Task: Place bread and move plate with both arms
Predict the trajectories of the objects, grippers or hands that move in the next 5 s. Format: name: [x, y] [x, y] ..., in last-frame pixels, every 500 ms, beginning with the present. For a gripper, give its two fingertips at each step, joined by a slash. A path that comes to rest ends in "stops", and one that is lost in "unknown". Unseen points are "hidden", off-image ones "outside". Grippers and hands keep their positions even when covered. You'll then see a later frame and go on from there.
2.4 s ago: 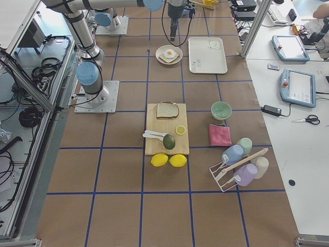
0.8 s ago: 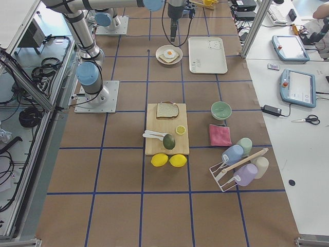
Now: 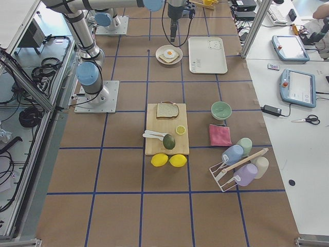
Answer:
robot's right gripper: [174, 31]/[172, 42] [174, 32]/[172, 42] [174, 32]/[172, 42] [173, 34]/[172, 44] [174, 41]/[172, 51] [177, 61]/[173, 71] [180, 76]/[176, 86] [182, 83]/[178, 92] [180, 93]/[176, 101] [177, 99]/[174, 105] [175, 103]/[172, 108]

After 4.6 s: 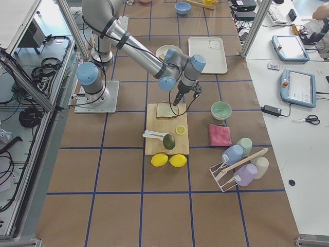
plain bread slice: [168, 110] [168, 110] [168, 110] [168, 110] [168, 108] [169, 104] [171, 99] [170, 90] [169, 79] [166, 61] [167, 48]
robot's right gripper: [176, 100]/[173, 105] [175, 103]/[172, 108] [173, 105]/[171, 107] [173, 105]/[173, 106] [173, 104]/[173, 104] [174, 97]/[173, 98] [174, 91]/[174, 91] [174, 85]/[173, 86] [173, 68]/[172, 68] [171, 51]/[171, 51] [172, 39]/[172, 39]

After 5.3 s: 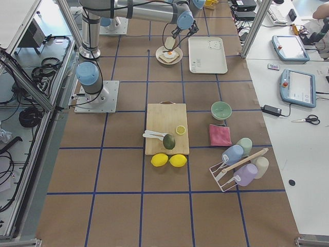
plain bread slice: [169, 44] [169, 45] [170, 47] [171, 50] [172, 52] stops
robot's left gripper: outside outside outside outside outside outside outside outside outside/[172, 5] [168, 19]/[170, 26] [165, 35]/[169, 41]
robot's right gripper: [174, 37]/[174, 37] [174, 39]/[174, 39] [174, 41]/[174, 41] [175, 44]/[174, 44] [179, 48]/[179, 48] [182, 50]/[179, 53] [189, 47]/[184, 55] [183, 41]/[181, 51] [178, 38]/[178, 48] [176, 36]/[177, 46] [180, 34]/[181, 44]

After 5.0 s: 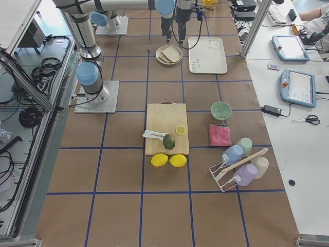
plain bread slice: [171, 54] [171, 52] [171, 51] [173, 51] [179, 51] [190, 48] [201, 45] [207, 47] [209, 49] stops
round cream plate: [169, 55] [169, 54] [170, 53] [172, 53] [176, 52] [187, 48] [197, 44] [206, 47] [207, 50] [208, 52] [208, 53]
bread slice with fried egg: [169, 56] [169, 55] [170, 54] [171, 54] [176, 54] [187, 50] [197, 47] [204, 50] [206, 52] [207, 53] [207, 54]
robot's left gripper: [165, 34]/[169, 41] [163, 40]/[168, 46] [165, 44]/[168, 47] [168, 45]/[168, 46] [173, 41]/[174, 42] [181, 37]/[181, 37] [194, 34]/[195, 34] [203, 38]/[203, 38] [204, 42]/[204, 43] [202, 37]/[205, 40] [191, 16]/[195, 21]

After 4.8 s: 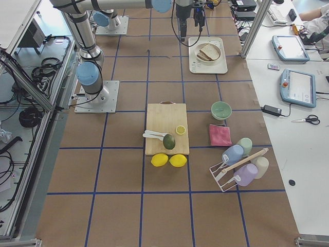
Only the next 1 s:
robot's left gripper: [196, 23]/[200, 28] [178, 3]/[181, 8] outside/[172, 3]

